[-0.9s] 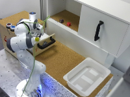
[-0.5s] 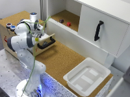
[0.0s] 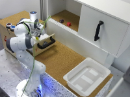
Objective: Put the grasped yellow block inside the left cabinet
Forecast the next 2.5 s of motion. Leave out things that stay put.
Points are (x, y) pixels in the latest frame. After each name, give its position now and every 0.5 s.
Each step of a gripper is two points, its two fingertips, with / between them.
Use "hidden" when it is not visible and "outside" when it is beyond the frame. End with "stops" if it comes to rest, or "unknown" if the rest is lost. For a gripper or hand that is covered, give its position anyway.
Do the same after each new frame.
yellow block: (37, 38) (40, 28) (47, 20) (52, 17) (54, 17) (55, 17)
gripper: (39, 36)/(37, 35) (42, 26)/(40, 26) (48, 19)/(46, 18) (54, 16)/(51, 16) (56, 16)/(53, 16) (57, 16)/(55, 16)

